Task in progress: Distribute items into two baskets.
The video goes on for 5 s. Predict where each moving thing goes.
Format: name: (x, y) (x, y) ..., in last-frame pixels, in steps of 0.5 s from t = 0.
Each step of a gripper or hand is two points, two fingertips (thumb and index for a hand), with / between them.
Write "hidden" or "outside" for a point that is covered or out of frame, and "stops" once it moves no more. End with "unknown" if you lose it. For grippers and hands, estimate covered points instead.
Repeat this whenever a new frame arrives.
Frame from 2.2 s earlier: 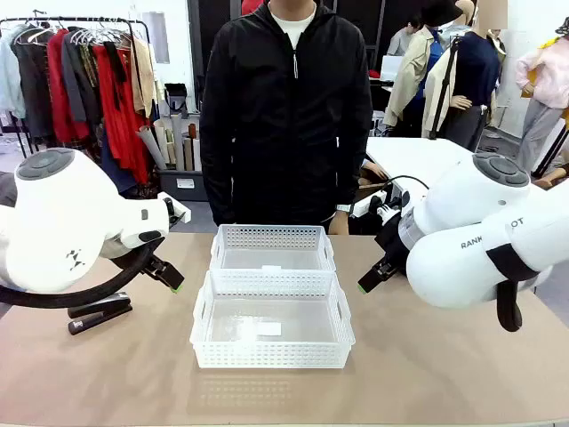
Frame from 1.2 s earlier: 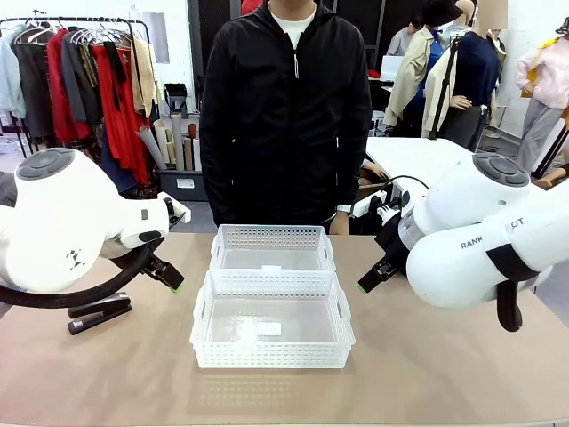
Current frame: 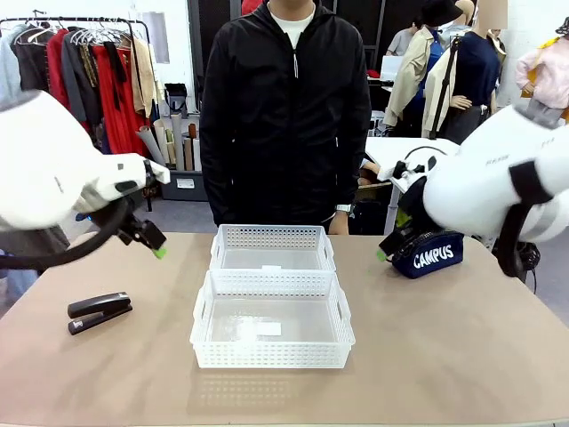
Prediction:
hand on the right: (332, 240)/(339, 248) (332, 239)/(339, 247) (334, 235)/(341, 243) (350, 214)/(351, 224) (370, 200)/(380, 213) (385, 207)/(417, 221) (381, 218)/(416, 231) (377, 213)/(412, 227) stops
robot's left gripper: (162, 254)/(132, 241) (119, 208)/(95, 206) (66, 182)/(51, 181) (15, 164)/(2, 169) outside outside stops
robot's right gripper: (407, 241)/(381, 256) (430, 219)/(413, 222) (474, 213)/(465, 209) (523, 194)/(517, 187) (542, 188)/(540, 180) (547, 187)/(545, 180) (547, 188)/(545, 180) (547, 188)/(546, 181) (547, 188)/(546, 181) (543, 189)/(541, 181) (512, 191)/(503, 179)

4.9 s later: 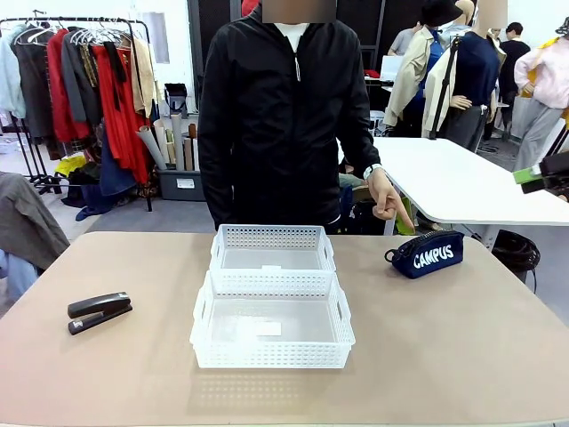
hand on the right: (380, 211)/(413, 228) (377, 210)/(410, 227) (375, 209)/(408, 226) (373, 209)/(407, 225) (372, 209)/(405, 224) (370, 208)/(403, 224) (368, 209)/(400, 225) (365, 211)/(396, 228) (344, 214)/(340, 222) (337, 238)/(344, 245) (339, 240)/(345, 248)
robot's right gripper: (519, 190)/(511, 178) (487, 203)/(472, 188) (477, 214)/(448, 198) (476, 226)/(441, 213) (471, 229)/(433, 219) (459, 229)/(424, 219) (455, 238)/(422, 227) (451, 250)/(418, 239) (449, 253)/(418, 241) stops

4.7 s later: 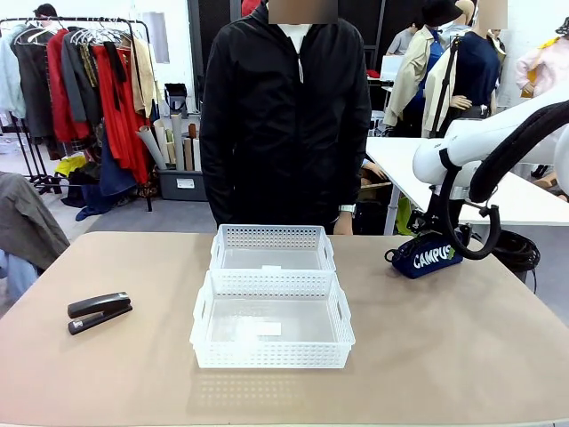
navy CAMPUS pencil case: (428, 254) (428, 254) (428, 258) (429, 260) (430, 260) (439, 258) (453, 243) (467, 222) (482, 207) (484, 202) (484, 200)
hand on the right: (335, 239)/(341, 247) (341, 241)/(347, 249) (339, 242)/(345, 250) (337, 242)/(344, 250) (336, 242)/(343, 251) (342, 244)/(348, 252) stops
robot's right gripper: (450, 257)/(418, 244) (449, 256)/(423, 246) (442, 254)/(432, 250) (436, 253)/(434, 252) (436, 253)/(434, 252) (444, 251)/(442, 251) (457, 239)/(455, 238) (462, 221)/(460, 221) (473, 205)/(472, 206) (473, 204)/(473, 204) (473, 200)/(473, 201)

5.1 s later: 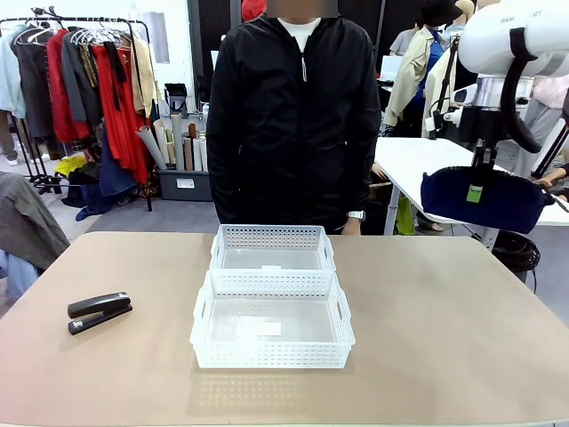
navy CAMPUS pencil case: (484, 199) (483, 200) (483, 200) (483, 200) (483, 200) (478, 204) (472, 208) (466, 213) (456, 228) (446, 239) (418, 249)
hand on the left: outside outside (282, 203)/(271, 212) (292, 182)/(274, 196) (290, 196)/(269, 217) (290, 199)/(267, 221) (290, 199)/(267, 221) (290, 198)/(266, 221) (292, 201)/(267, 222) stops
hand on the right: (342, 246)/(348, 254) (341, 245)/(346, 253) (339, 244)/(344, 252) (334, 242)/(341, 250) (330, 241)/(336, 249) (329, 242)/(335, 250) (329, 242)/(335, 250) stops
robot's right gripper: (473, 200)/(473, 201) (473, 201)/(473, 202) (473, 201)/(473, 202) (473, 201)/(473, 202) (473, 201)/(473, 202) (471, 201)/(471, 202) (468, 204)/(468, 205) (458, 214)/(459, 215) (446, 230)/(447, 232) (441, 244)/(442, 245) (412, 253)/(413, 254)

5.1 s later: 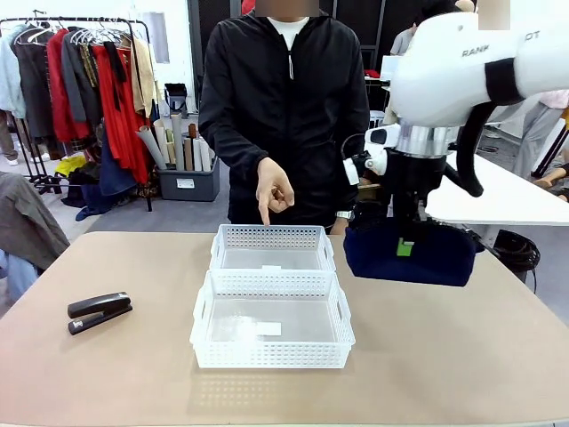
navy CAMPUS pencil case: (410, 252) (386, 259) (365, 267) (441, 260) (470, 265) (469, 265) (469, 265) (469, 265) (469, 265) (464, 263) (439, 250)
hand on the left: (292, 204)/(267, 224) (297, 168)/(284, 179) (337, 89)/(325, 56) (324, 92)/(312, 62) (317, 97)/(306, 68) (313, 110)/(303, 89) (303, 139)/(297, 133) (293, 169)/(287, 179) (286, 193)/(269, 220) stops
robot's right gripper: (404, 254)/(405, 256) (378, 261)/(379, 263) (357, 269)/(358, 271) (454, 263)/(455, 265) (461, 267)/(462, 269) (461, 267)/(462, 269) (461, 267)/(462, 269) (461, 267)/(462, 269) (461, 267)/(462, 269) (460, 267)/(461, 269) (437, 257)/(438, 258)

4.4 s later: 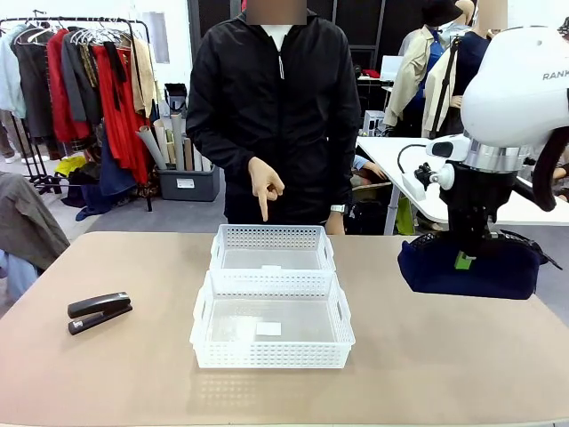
navy CAMPUS pencil case: (469, 265) (444, 252) (418, 240) (393, 229) (360, 224) (335, 221) (317, 220) (304, 223) (290, 227) (280, 232) (277, 243)
hand on the left: (280, 193)/(265, 220) (282, 193)/(267, 219) (284, 192)/(269, 219) (286, 193)/(271, 219) (291, 191)/(273, 217) (289, 191)/(271, 217) (288, 191)/(269, 216) (286, 189)/(268, 212) (283, 186)/(267, 209) (281, 184)/(266, 206) outside
hand on the right: (328, 239)/(334, 247) (329, 240)/(336, 248) (331, 241)/(337, 249) (333, 242)/(339, 250) outside outside outside outside outside (338, 243)/(344, 251) (340, 243)/(346, 251)
robot's right gripper: (461, 267)/(462, 269) (443, 260)/(444, 262) (415, 245)/(417, 247) (386, 231)/(387, 232) (358, 226)/(359, 227) (331, 222)/(332, 223) (314, 220)/(314, 221) (300, 221)/(300, 222) (286, 226)/(286, 227) (278, 232)/(278, 233) (275, 244)/(275, 245)

